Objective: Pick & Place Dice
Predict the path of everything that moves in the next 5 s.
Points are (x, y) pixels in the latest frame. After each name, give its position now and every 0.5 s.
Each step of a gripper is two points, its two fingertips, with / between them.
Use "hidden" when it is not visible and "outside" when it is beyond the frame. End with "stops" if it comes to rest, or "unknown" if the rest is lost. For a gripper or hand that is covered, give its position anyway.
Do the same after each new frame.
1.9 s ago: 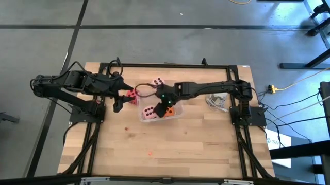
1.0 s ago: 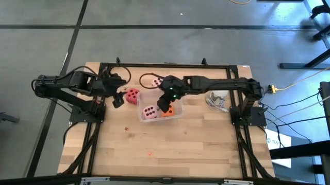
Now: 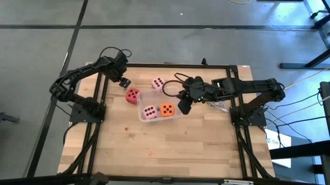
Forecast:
robot's left gripper: (118, 80)/(124, 83) (123, 85)/(129, 88) (124, 86)/(129, 88) (125, 87)/(128, 88) (124, 87)/(126, 88) (125, 89)/(126, 89) (125, 86)/(125, 86) (129, 83)/(129, 83) (131, 82)/(131, 82) (136, 93)/(136, 93) (145, 104)/(145, 104)
robot's right gripper: (177, 96)/(179, 92) (177, 97)/(179, 94) (177, 99)/(179, 96) (177, 99)/(179, 96) (177, 100)/(179, 97) (177, 102)/(179, 99) (177, 102)/(179, 99) (177, 102)/(179, 99) (177, 103)/(179, 100) (176, 102)/(179, 99) (175, 100)/(178, 97)

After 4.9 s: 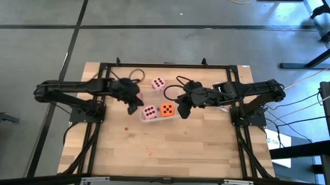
robot's left gripper: (143, 102)/(143, 102) (153, 106)/(153, 106) (152, 107)/(152, 107) (154, 105)/(155, 106) (152, 105)/(154, 108) (151, 97)/(153, 101) (134, 105)/(135, 111) (121, 121)/(120, 127) (124, 126)/(123, 134) (126, 127)/(124, 135) (127, 126)/(125, 134)
robot's right gripper: (175, 100)/(178, 97) (175, 99)/(178, 96) (175, 100)/(177, 97) (173, 103)/(174, 99) (181, 103)/(183, 99) (195, 92)/(196, 90) (202, 93)/(203, 91) (200, 93)/(201, 90) (198, 96)/(201, 89) stops

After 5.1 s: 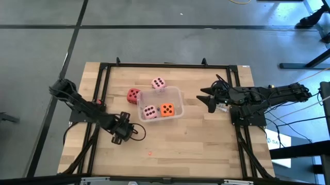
robot's left gripper: (128, 127)/(126, 134) (128, 129)/(126, 133) (127, 130)/(127, 130) (131, 132)/(131, 132) (129, 126)/(129, 126) (138, 111)/(138, 112) (154, 98)/(154, 98) (160, 98)/(160, 98) (157, 103)/(157, 104) stops

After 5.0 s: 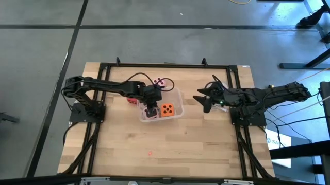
robot's left gripper: (157, 104)/(158, 105) (158, 101)/(159, 105) (158, 100)/(159, 107) (161, 118)/(157, 126) (151, 134)/(147, 142) (149, 143)/(144, 149) (144, 149)/(141, 156) (146, 150)/(144, 158) (151, 151)/(149, 160) stops
robot's right gripper: (193, 96)/(198, 90) (193, 97)/(198, 90) (193, 97)/(197, 91) (193, 97)/(197, 91) (193, 98)/(197, 91) (193, 100)/(196, 94) (193, 100)/(196, 94) (193, 101)/(196, 95) (193, 103)/(196, 98) stops

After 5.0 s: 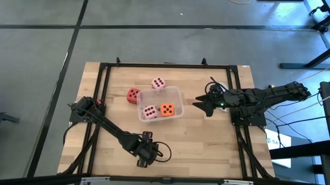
robot's left gripper: (151, 149)/(149, 157) (150, 150)/(149, 158) (149, 152)/(148, 159) (148, 156)/(148, 156) (149, 156)/(149, 156) (153, 145)/(153, 145) (156, 111)/(156, 111) (156, 95)/(156, 95) (158, 93)/(158, 93) (151, 98)/(151, 98) (151, 97)/(152, 98)

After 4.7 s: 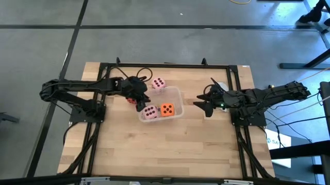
clear plastic container: (160, 105) (160, 105) (160, 105) (160, 105) (160, 105) (163, 104) (165, 104) (168, 104) stops
large pink die: (150, 113) (150, 113) (150, 113) (150, 113) (150, 113) (152, 112) (155, 112) (158, 111) stops
large orange die: (167, 110) (167, 110) (167, 110) (167, 110) (167, 110) (169, 110) (172, 110) (174, 110) stops
tiny red die: (159, 110) (159, 110) (159, 110) (159, 110) (159, 110) (161, 110) (164, 110) (166, 110) stops
tiny blue die: (158, 109) (158, 109) (158, 109) (158, 109) (159, 109) (160, 109) (163, 109) (166, 109) stops
robot's left gripper: (150, 98)/(150, 99) (151, 96)/(152, 99) (150, 91)/(152, 97) (126, 88)/(128, 95) (131, 93)/(133, 100) (141, 97)/(142, 101) (144, 98)/(144, 100) (135, 96)/(136, 103) (135, 91)/(136, 101) stops

